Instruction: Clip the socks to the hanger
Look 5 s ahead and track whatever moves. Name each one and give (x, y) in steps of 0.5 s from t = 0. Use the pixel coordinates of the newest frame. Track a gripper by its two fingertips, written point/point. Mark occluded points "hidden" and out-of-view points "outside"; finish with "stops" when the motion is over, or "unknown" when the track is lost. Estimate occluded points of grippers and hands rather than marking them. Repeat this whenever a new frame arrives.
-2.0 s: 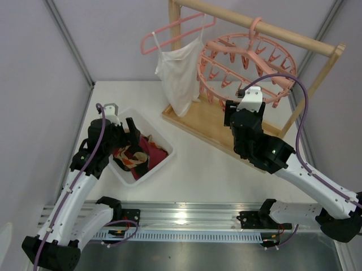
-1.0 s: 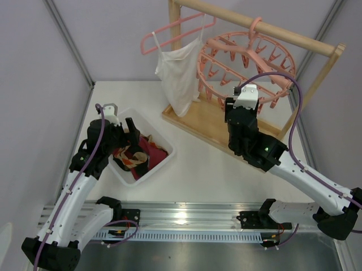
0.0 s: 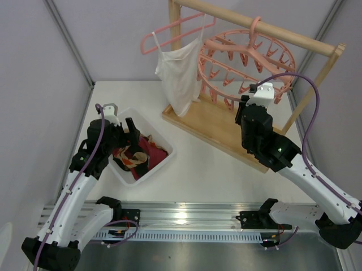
tan argyle sock: (129, 154) (129, 154) (129, 154) (129, 154) (129, 154) (143, 131) (176, 130) (209, 143) (220, 140) (223, 144) (219, 136)
round pink clip hanger: (246, 65) (239, 64) (245, 64) (244, 63) (245, 64) (243, 63) (241, 64) (239, 64) stops
robot's left gripper: (118, 134)/(138, 132) (121, 136)/(141, 133) (126, 133)/(140, 131) (126, 139)/(137, 137) (130, 139)/(133, 139) (141, 118)/(141, 118) (172, 115)/(172, 115) (214, 129)/(214, 129) (229, 124)/(229, 124) (231, 121)/(231, 121) (231, 120)/(231, 120)
robot's right gripper: (244, 103)/(250, 104) (240, 106)/(246, 107) (236, 107)/(242, 107) (236, 107)/(242, 107) (238, 106)/(244, 107) (238, 106)/(244, 107) (237, 105)/(243, 106) stops

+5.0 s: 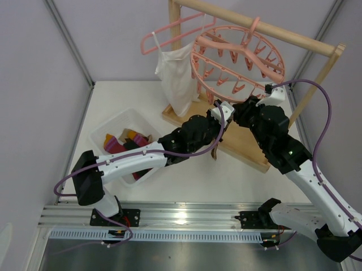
robot's left gripper: (231, 120)/(231, 120) (233, 122)/(233, 122) (232, 120)/(232, 120) (231, 119)/(231, 119) (228, 119)/(228, 119) (229, 120)/(229, 120) (229, 120)/(229, 120) (229, 120)/(229, 120) (229, 119)/(229, 119) (228, 120)/(228, 120) (224, 119)/(224, 119)

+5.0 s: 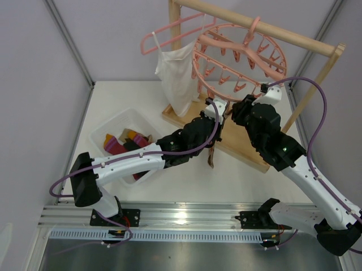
tan argyle sock: (216, 137) (218, 138) (220, 138) (220, 138) (220, 138) (220, 138) (224, 139) (223, 139) (224, 140) (226, 141) (233, 133)
robot's left gripper: (224, 119)/(224, 119) (225, 119)/(225, 119) (226, 121)/(226, 121) (227, 121)/(227, 121) (226, 120)/(226, 120) (227, 120)/(227, 120) (229, 121)/(229, 121) (230, 120)/(230, 120) (232, 120)/(232, 120) (232, 120)/(232, 120) (230, 120)/(238, 123)
robot's right gripper: (235, 104)/(241, 106) (234, 104)/(239, 106) (233, 104)/(239, 106) (233, 104)/(238, 106) (232, 104)/(238, 106) (232, 104)/(238, 106) (233, 104)/(238, 106) (232, 104)/(238, 105) (233, 104)/(239, 106) (234, 104)/(239, 106) (236, 104)/(249, 109)

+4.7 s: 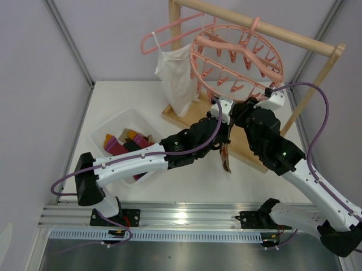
tan argyle sock: (226, 141) (240, 125) (233, 125) (225, 129) (224, 128) (223, 128) (225, 129) (240, 133) (247, 136) (247, 133) (256, 122)
round pink clip hanger: (237, 63) (247, 67) (241, 66) (246, 67) (245, 65) (245, 64) (239, 61) (243, 65) (240, 65) (244, 64) (241, 62)
robot's left gripper: (233, 121)/(233, 121) (225, 119)/(243, 127) (178, 106)/(200, 111) (129, 134)/(149, 134) (123, 134)/(143, 133) stops
robot's right gripper: (235, 104)/(241, 106) (241, 106)/(257, 111) (251, 113)/(270, 116) (239, 117)/(256, 116) (225, 115)/(241, 113) (238, 105)/(252, 106) (257, 100)/(271, 102) (255, 103)/(270, 102) (230, 111)/(244, 108) (245, 108)/(259, 107) (259, 101)/(275, 102)

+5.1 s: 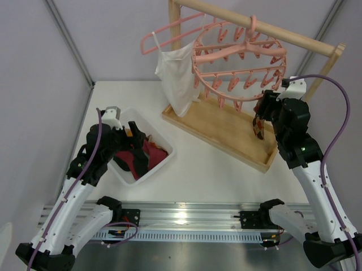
tan argyle sock: (259, 119) (253, 123) (254, 135) (234, 127) (237, 128) (240, 129) (262, 124) (265, 117) (259, 123) (256, 124) (255, 125)
round pink clip hanger: (240, 61) (237, 63) (244, 66) (240, 64) (241, 64) (241, 64) (247, 65) (243, 63) (241, 63) stops
robot's left gripper: (124, 135)/(144, 134) (126, 135)/(145, 135) (133, 134)/(151, 134) (158, 104)/(174, 108) (181, 83)/(198, 90) (203, 86)/(217, 96) (217, 96)/(231, 108) (227, 101)/(240, 114) (229, 102)/(243, 115) (231, 102)/(245, 116) (215, 104)/(230, 117)
robot's right gripper: (262, 100)/(279, 102) (264, 98)/(281, 100) (244, 109)/(258, 105) (246, 111)/(260, 111) (255, 108)/(270, 110) (254, 111)/(269, 112) (254, 113)/(268, 111) (250, 114)/(259, 112) (251, 108)/(259, 107) (250, 106)/(257, 106) (254, 105)/(262, 105)

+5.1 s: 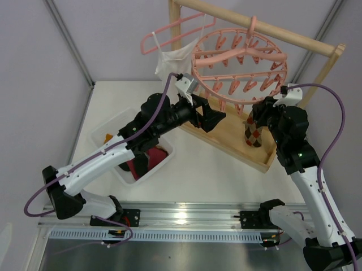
tan argyle sock: (255, 126) (255, 128) (255, 127) (255, 126) (256, 127) (260, 122) (263, 121) (264, 120) hidden hidden hidden
robot's left gripper: (208, 101)/(225, 113) (190, 91)/(209, 101) (199, 90)/(216, 101) (204, 91)/(221, 104) (210, 93)/(226, 107) (214, 96)/(230, 111) (218, 99)/(234, 114) (221, 100)/(238, 116) stops
robot's right gripper: (255, 104)/(263, 105) (256, 104)/(264, 105) (257, 104)/(265, 105) (253, 109)/(263, 108) (246, 112)/(256, 109) (236, 113)/(249, 109) (241, 108)/(258, 107) (241, 104)/(261, 104) (245, 104)/(263, 105) (247, 103)/(265, 105) (249, 103)/(264, 104)

